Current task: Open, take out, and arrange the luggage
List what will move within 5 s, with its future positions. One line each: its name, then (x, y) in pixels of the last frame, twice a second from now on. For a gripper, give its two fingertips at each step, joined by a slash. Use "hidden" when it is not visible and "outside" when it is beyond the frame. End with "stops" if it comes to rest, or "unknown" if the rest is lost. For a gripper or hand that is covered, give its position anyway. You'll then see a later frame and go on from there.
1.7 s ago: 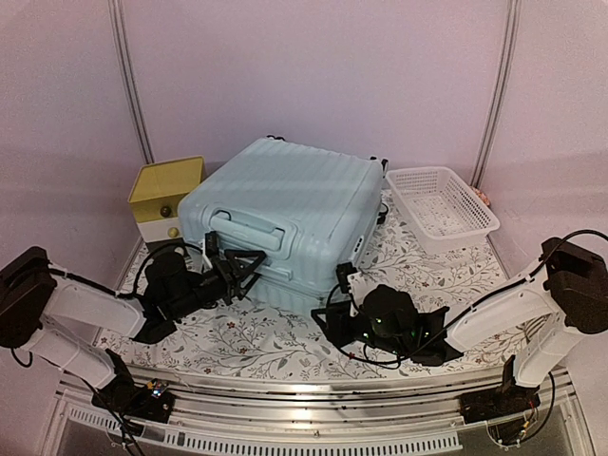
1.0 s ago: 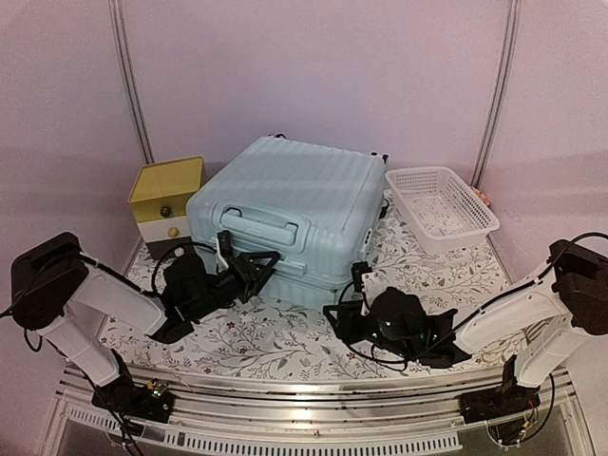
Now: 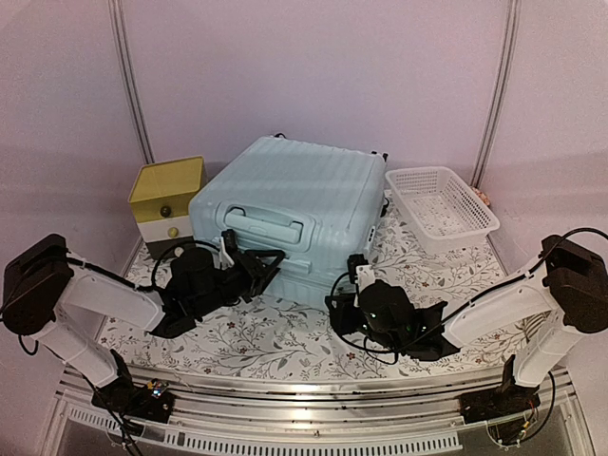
light blue suitcase: (292, 220) (291, 221) (288, 224) (280, 233) (272, 243) (272, 243) (272, 243) (272, 243) (272, 243) (274, 244) (289, 244)
robot's left gripper: (280, 262)/(283, 254) (278, 262)/(281, 254) (268, 268)/(271, 259) (248, 279)/(251, 271) (227, 294)/(229, 286) (208, 296)/(217, 277) (176, 285)/(189, 261) (186, 273)/(203, 249) (196, 267)/(206, 242) (201, 268)/(207, 242) (207, 259)/(218, 236)
robot's right gripper: (328, 298)/(337, 296) (344, 296)/(345, 296) (368, 279)/(369, 279) (378, 257)/(379, 257) (404, 239)/(407, 240) (394, 227)/(414, 230) (391, 183)/(414, 191) (376, 166)/(392, 178) (368, 168)/(380, 188) (370, 177)/(376, 194) (397, 192)/(405, 210)

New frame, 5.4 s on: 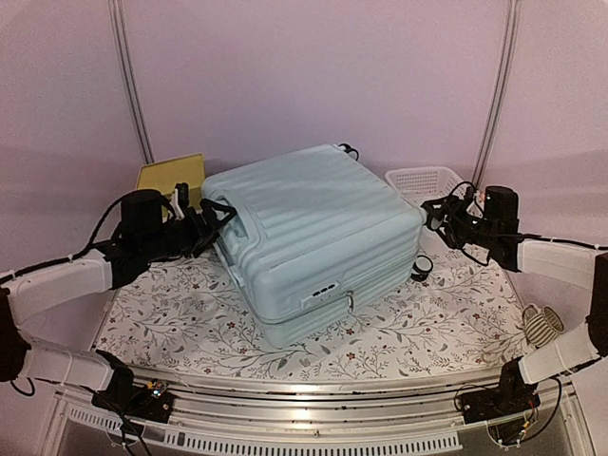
light blue suitcase: (313, 239) (309, 224) stops
robot's left gripper: (221, 235)/(238, 214) (223, 196)/(241, 177) (208, 197)/(231, 184) (196, 234)/(217, 227) (206, 270)/(225, 269) (207, 274)/(226, 274) (204, 272)/(222, 273) stops
robot's right gripper: (422, 206)/(430, 225) (409, 216)/(422, 232) (420, 227)/(443, 236) (365, 278)/(391, 274) (320, 292)/(353, 284) (308, 300)/(334, 292) (296, 291)/(319, 285) (306, 287)/(318, 285) (310, 287)/(312, 286) (350, 281)/(351, 280) (414, 267)/(416, 268)

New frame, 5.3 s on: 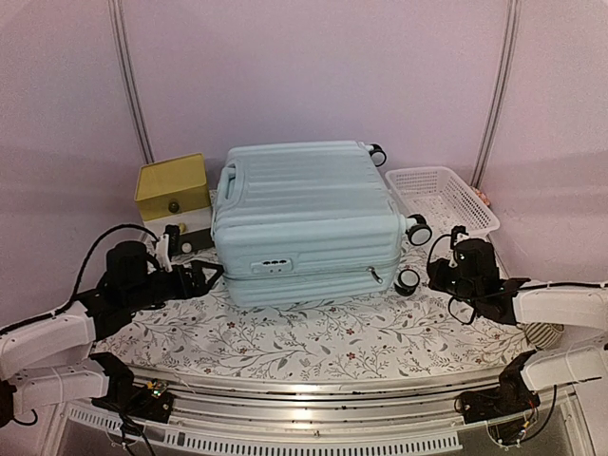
light blue suitcase: (309, 224) (309, 224) (309, 224) (309, 224) (309, 224) (312, 224) (322, 224) (322, 224) (322, 224) (320, 220) (315, 213)
robot's left gripper: (200, 273)/(223, 270) (199, 272)/(222, 269) (202, 269)/(223, 267) (201, 266)/(221, 265) (199, 265)/(220, 264) (196, 267)/(219, 266) (195, 270)/(219, 268) (214, 280)/(236, 280) (236, 270)/(260, 274) (242, 267)/(263, 267) (215, 233)/(237, 226)
robot's right gripper: (430, 266)/(434, 267) (401, 264)/(415, 262) (369, 283)/(383, 278) (368, 280)/(379, 277) (371, 275)/(372, 275) (400, 266)/(401, 266) (416, 262)/(426, 263) (409, 228)/(436, 224) (405, 176)/(431, 180) (383, 195)/(404, 199) (380, 219)/(400, 216)

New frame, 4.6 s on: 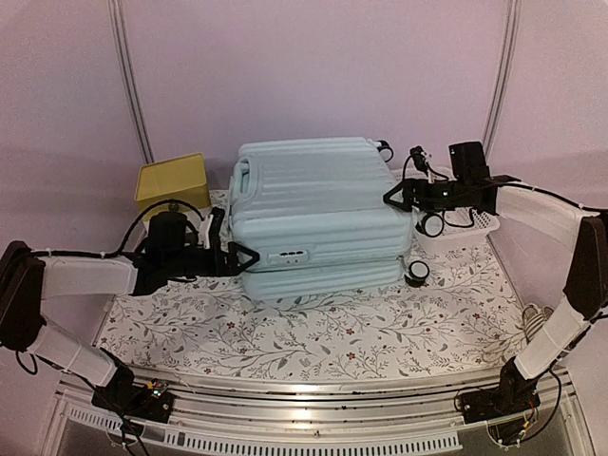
light blue suitcase: (319, 218) (314, 212) (313, 212) (312, 210) (310, 209) (308, 208) (306, 209) (304, 212) stops
robot's left gripper: (236, 258)/(257, 255) (205, 227)/(228, 220) (214, 268)/(232, 261) (238, 242)/(256, 233) (233, 224)/(253, 212) (218, 216)/(240, 208) (227, 253)/(248, 249) (243, 278)/(260, 283) (266, 290)/(284, 303) (288, 295)/(304, 314) (311, 291)/(322, 303)
robot's right gripper: (383, 201)/(404, 202) (385, 213)/(409, 212) (408, 194)/(436, 192) (396, 211)/(413, 207) (366, 226)/(378, 218) (366, 234)/(390, 216) (364, 247)/(384, 229) (338, 281)/(350, 258) (358, 237)/(381, 214) (349, 256)/(372, 241) (352, 253)/(376, 238)

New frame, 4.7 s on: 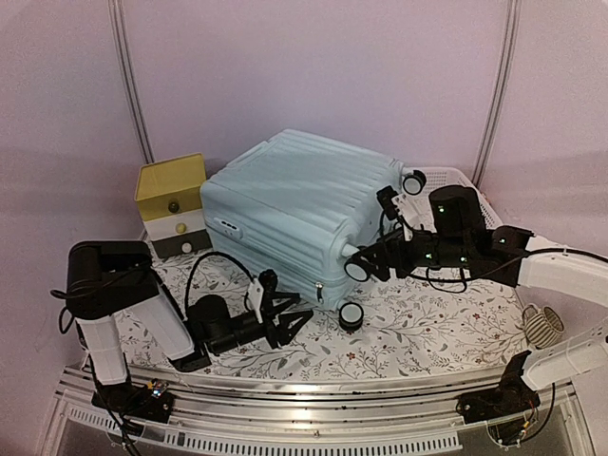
robot's left gripper: (299, 296)/(312, 313) (313, 297)/(322, 308) (314, 304)/(321, 312) (316, 300)/(322, 309) (322, 296)/(322, 296) (330, 298)/(330, 298) (334, 299)/(334, 299) (345, 297)/(345, 298) (345, 305)/(348, 309) (332, 307)/(340, 330) (312, 288)/(324, 320)
robot's right gripper: (353, 259)/(376, 244) (353, 253)/(377, 239) (355, 252)/(379, 238) (355, 253)/(379, 239) (355, 253)/(379, 240) (339, 284)/(354, 273) (339, 282)/(349, 274) (340, 280)/(353, 270) (373, 297)/(388, 287) (379, 306)/(394, 294) (380, 293)/(403, 280)

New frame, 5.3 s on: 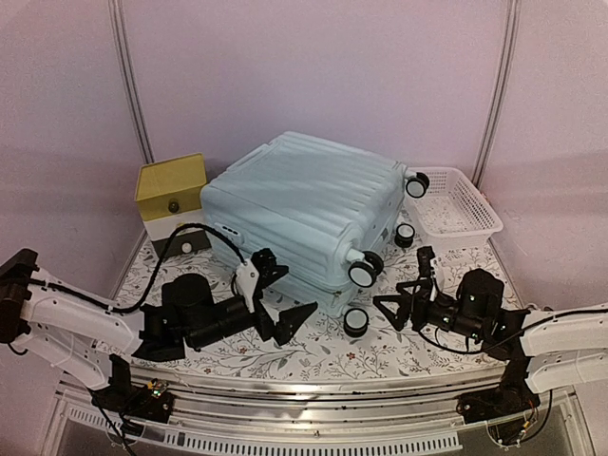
robot's left gripper: (288, 270)/(317, 305) (278, 271)/(308, 299) (274, 273)/(300, 292) (279, 283)/(303, 300) (286, 283)/(309, 300) (287, 281)/(310, 297) (290, 279)/(312, 297) (298, 284)/(315, 298) (312, 293)/(323, 302) stops
robot's right gripper: (374, 300)/(396, 287) (369, 307)/(389, 298) (376, 308)/(387, 303) (370, 306)/(381, 301) (362, 297)/(374, 291) (377, 268)/(390, 265) (388, 274)/(402, 266) (376, 306)/(388, 298) (365, 310)/(372, 305) (354, 306)/(361, 301) (348, 304)/(356, 298)

